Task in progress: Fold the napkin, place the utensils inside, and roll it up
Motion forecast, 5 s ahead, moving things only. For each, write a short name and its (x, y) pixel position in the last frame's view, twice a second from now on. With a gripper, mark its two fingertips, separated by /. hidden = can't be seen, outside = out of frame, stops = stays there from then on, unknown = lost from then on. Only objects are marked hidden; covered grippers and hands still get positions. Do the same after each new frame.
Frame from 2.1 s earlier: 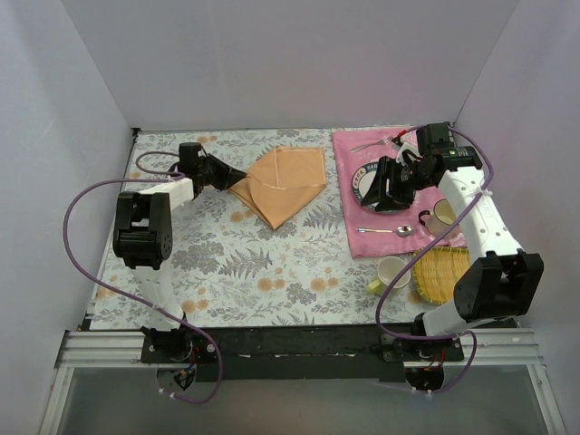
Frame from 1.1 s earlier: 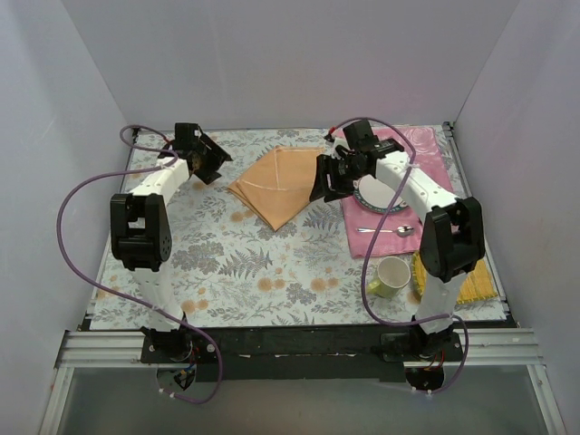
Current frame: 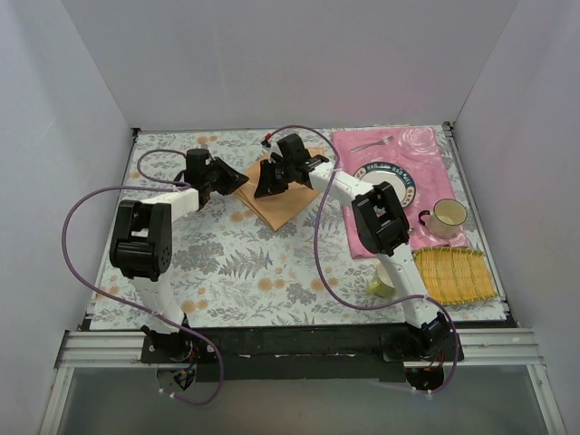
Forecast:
robot's left gripper: (246, 179)/(248, 177) (236, 173)/(238, 171) (233, 178)/(235, 175) (229, 182)/(231, 178) (230, 186)/(232, 182) (233, 188)/(235, 184) (234, 188)/(235, 185) (233, 188)/(235, 185) (232, 190)/(234, 187) (224, 189)/(228, 182) (218, 198)/(223, 186)
robot's right gripper: (256, 195)/(258, 195) (252, 194)/(253, 194) (249, 192)/(253, 192) (254, 175)/(262, 173) (258, 193)/(261, 192) (258, 195)/(260, 194) (257, 194)/(262, 193) (255, 189)/(256, 189) (253, 196)/(253, 196) (254, 198)/(263, 195) (251, 224)/(260, 210)

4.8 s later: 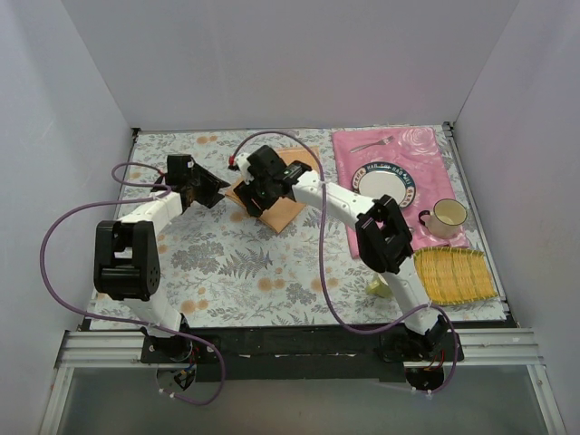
robot's left gripper: (223, 195)/(228, 184) (209, 199)/(213, 187) (210, 203)/(216, 186) (216, 214)/(223, 195) (224, 215)/(232, 194) (242, 213)/(252, 193) (240, 203)/(242, 200) (242, 205)/(243, 203) (239, 206)/(240, 204) (238, 207)/(239, 205) (230, 202)/(239, 191)
robot's right gripper: (251, 213)/(263, 201) (261, 224)/(268, 211) (265, 226)/(270, 216) (262, 221)/(262, 221) (265, 214)/(265, 214) (264, 215)/(264, 215) (264, 216)/(264, 216) (257, 219)/(268, 211) (250, 220)/(259, 206) (252, 214)/(255, 209) (251, 212)/(251, 212)

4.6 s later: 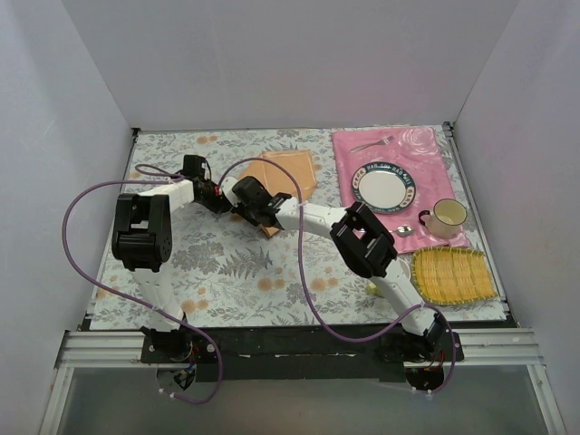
orange napkin: (276, 189) (276, 189) (276, 188) (276, 187) (276, 184) (275, 179) (275, 178) (275, 177) (274, 182) stops
robot's left gripper: (238, 207)/(239, 205) (228, 195)/(237, 184) (242, 196)/(247, 190) (252, 199)/(254, 197) (254, 199)/(255, 197) (254, 197)/(255, 195) (253, 196)/(255, 195) (253, 194)/(256, 190) (261, 190)/(263, 186) (255, 190)/(257, 187) (253, 191)/(255, 188)
robot's right gripper: (252, 212)/(252, 212) (255, 208)/(255, 208) (261, 211)/(261, 211) (262, 210)/(262, 210) (263, 204)/(267, 205) (273, 212)/(285, 202) (282, 211)/(289, 204) (284, 206)/(285, 206) (282, 211)/(282, 211) (280, 216)/(280, 216) (278, 214)/(286, 213)

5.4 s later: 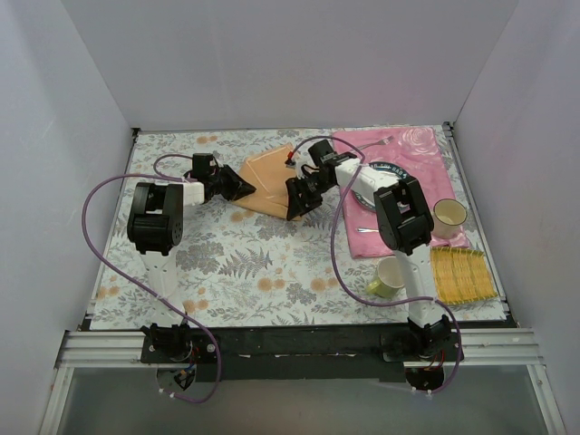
orange napkin: (271, 182) (269, 181) (268, 179) (267, 179) (267, 179) (267, 178) (266, 182) (264, 194) (263, 207) (262, 215) (263, 215)
robot's left gripper: (253, 191)/(254, 188) (250, 191)/(252, 188) (249, 191)/(251, 189) (249, 191)/(250, 189) (249, 191)/(250, 189) (248, 190)/(250, 189) (245, 187)/(248, 183) (256, 176)/(261, 171) (259, 211)/(263, 207) (251, 216)/(253, 213) (243, 222)/(245, 219)
robot's right gripper: (288, 218)/(297, 215) (296, 210)/(296, 210) (294, 206)/(304, 201) (285, 195)/(298, 183) (281, 203)/(292, 194) (289, 198)/(294, 195) (291, 202)/(291, 202) (294, 223)/(294, 223) (274, 243)/(274, 243) (269, 247)/(269, 247) (268, 247)/(269, 247)

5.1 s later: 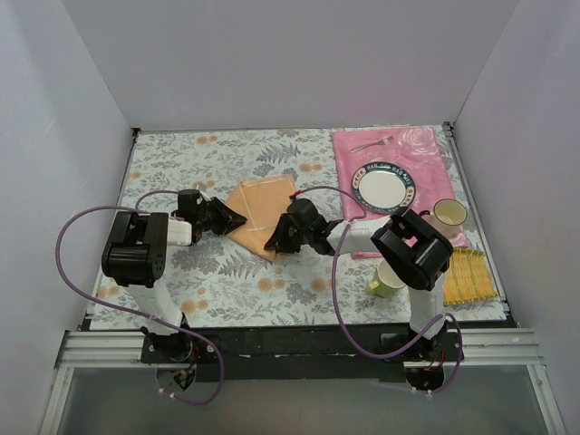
orange napkin: (263, 215) (263, 215) (263, 216) (263, 216) (263, 216) (257, 218) (253, 221) (252, 228) stops
robot's left gripper: (243, 221)/(245, 218) (244, 220)/(246, 218) (245, 220)/(246, 217) (244, 220)/(246, 217) (245, 220)/(246, 218) (245, 219)/(247, 216) (223, 195)/(231, 184) (212, 246)/(224, 230) (222, 256)/(232, 241) (226, 251)/(228, 248) (228, 249)/(231, 246)
robot's right gripper: (266, 246)/(269, 247) (265, 235)/(279, 222) (245, 240)/(250, 231) (248, 247)/(255, 236) (248, 249)/(255, 237) (249, 243)/(250, 241) (241, 249)/(242, 248) (240, 255)/(240, 255) (239, 256)/(239, 256) (239, 255)/(239, 255) (240, 251)/(251, 239)

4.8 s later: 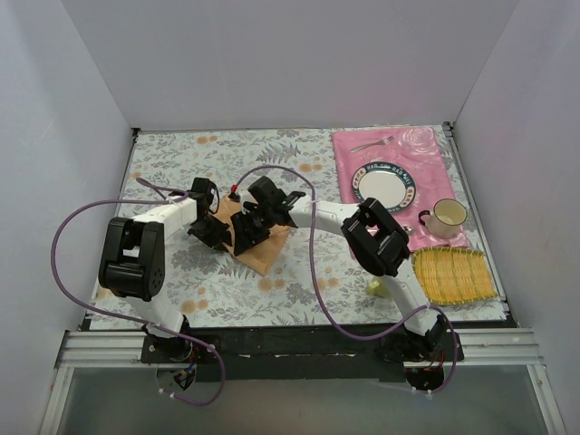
orange napkin: (254, 230) (253, 230) (252, 231) (250, 230) (243, 226) (234, 231) stops
robot's left gripper: (227, 250)/(230, 247) (227, 250)/(230, 247) (226, 253)/(228, 250) (226, 253)/(228, 249) (217, 250)/(228, 239) (199, 219)/(215, 202) (208, 229)/(213, 223) (222, 244)/(223, 243) stops
robot's right gripper: (236, 253)/(244, 248) (244, 263)/(254, 243) (237, 266)/(244, 248) (238, 259)/(239, 256) (235, 255)/(235, 255) (229, 263)/(229, 263) (232, 264)/(232, 264) (235, 264)/(235, 264) (236, 265)/(236, 265) (238, 250)/(246, 246) (232, 268)/(238, 248)

